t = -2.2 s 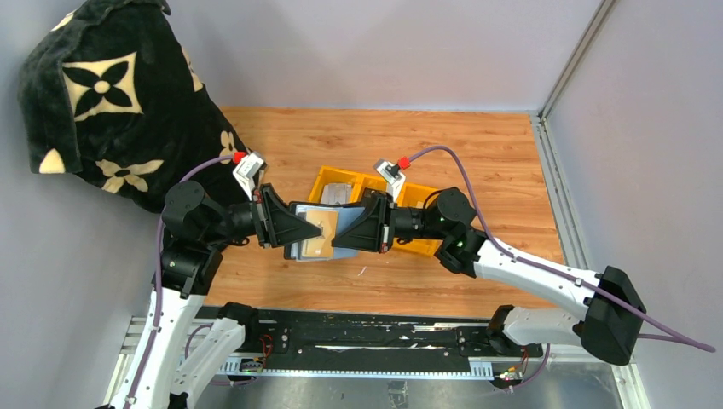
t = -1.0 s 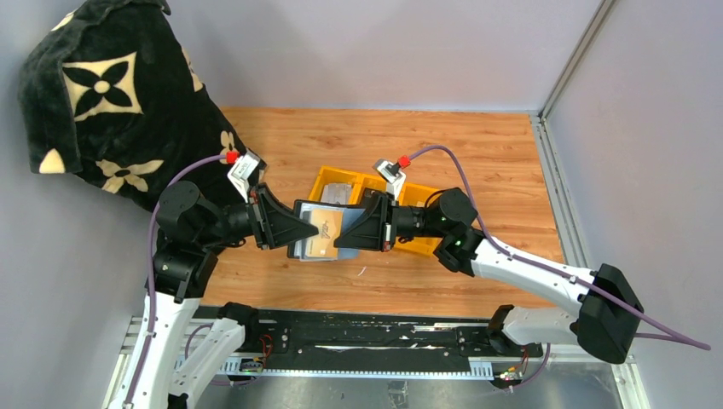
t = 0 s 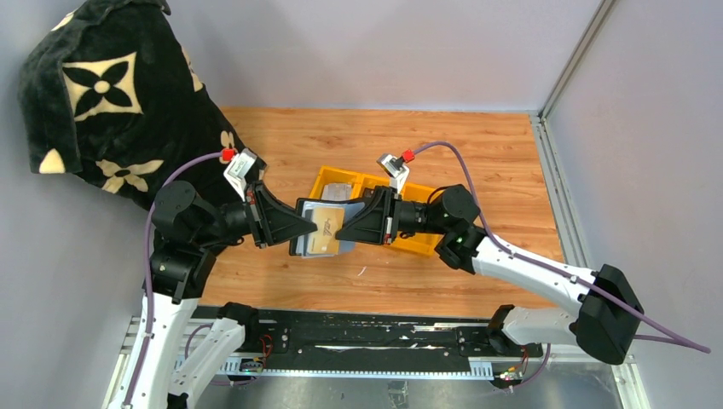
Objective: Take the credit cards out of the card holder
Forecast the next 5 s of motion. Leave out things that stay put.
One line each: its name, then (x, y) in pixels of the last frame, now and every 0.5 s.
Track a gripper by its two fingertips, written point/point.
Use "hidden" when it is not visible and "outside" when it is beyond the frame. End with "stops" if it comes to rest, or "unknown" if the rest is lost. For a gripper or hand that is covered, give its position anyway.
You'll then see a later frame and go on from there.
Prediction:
black card holder: (327, 228) (324, 228) (321, 228) (321, 230) (320, 232) (318, 232) (315, 230) (311, 228) (307, 226) (310, 227) (313, 228)
gold credit card: (325, 230) (325, 230) (325, 230) (321, 231) (320, 234) (317, 235) (314, 234) (311, 232) (308, 230) (306, 229) (313, 231)
robot's right gripper: (336, 233)/(335, 232) (342, 229)/(342, 229) (340, 220)/(338, 218) (329, 220)/(329, 220) (322, 220)/(322, 220) (334, 227)/(334, 227) (338, 228)/(338, 228) (328, 240)/(325, 236) (318, 234)/(317, 233) (316, 232)/(316, 232) (323, 233)/(323, 233)

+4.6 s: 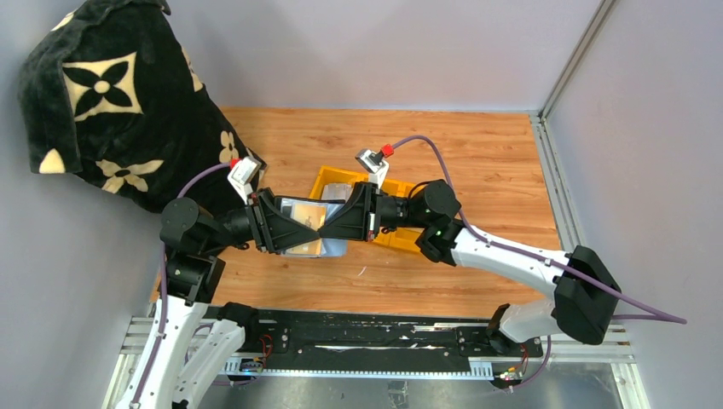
gold credit card: (306, 229) (315, 232) (318, 232) (319, 232) (320, 231) (325, 231) (326, 231) (324, 231) (336, 228) (350, 224) (391, 215)
robot's left gripper: (320, 229)/(319, 233) (319, 228)/(318, 229) (319, 227)/(319, 228) (318, 226)/(318, 227) (318, 225)/(318, 226) (319, 224)/(319, 225) (318, 225)/(318, 225) (317, 223)/(317, 224) (317, 221)/(317, 222) (315, 217)/(315, 218) (310, 221)/(311, 222)
robot's right gripper: (316, 232)/(316, 232) (324, 234)/(324, 234) (331, 233)/(331, 233) (330, 232)/(329, 230) (329, 227)/(329, 227) (334, 227)/(334, 227) (337, 228)/(335, 226) (331, 227)/(329, 224) (333, 227)/(333, 227) (352, 223)/(352, 223) (415, 203)/(415, 203)

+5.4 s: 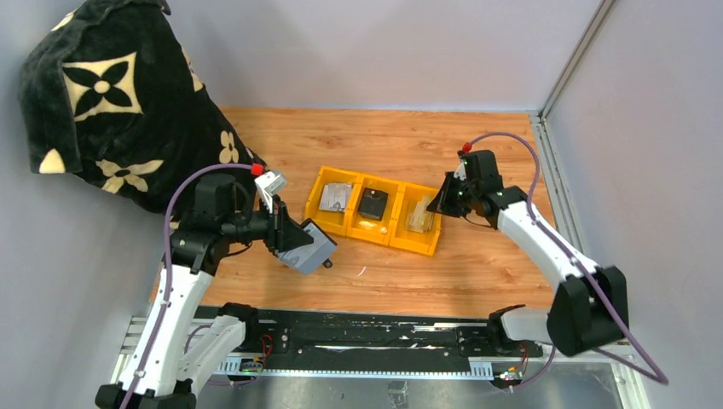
black card holder: (306, 246) (329, 264) (334, 270) stops
robot's left gripper: (312, 236)/(314, 238) (329, 242)/(332, 246) (327, 241)/(331, 250) (271, 185)/(294, 200) (250, 203)/(278, 206) (246, 203)/(276, 204) (248, 193)/(279, 194) stops
robot's right gripper: (429, 207)/(429, 207) (427, 212)/(429, 212) (430, 191)/(451, 196) (464, 190)/(494, 195) (500, 210)/(529, 222) (505, 209)/(533, 222) (483, 206)/(514, 210) stops

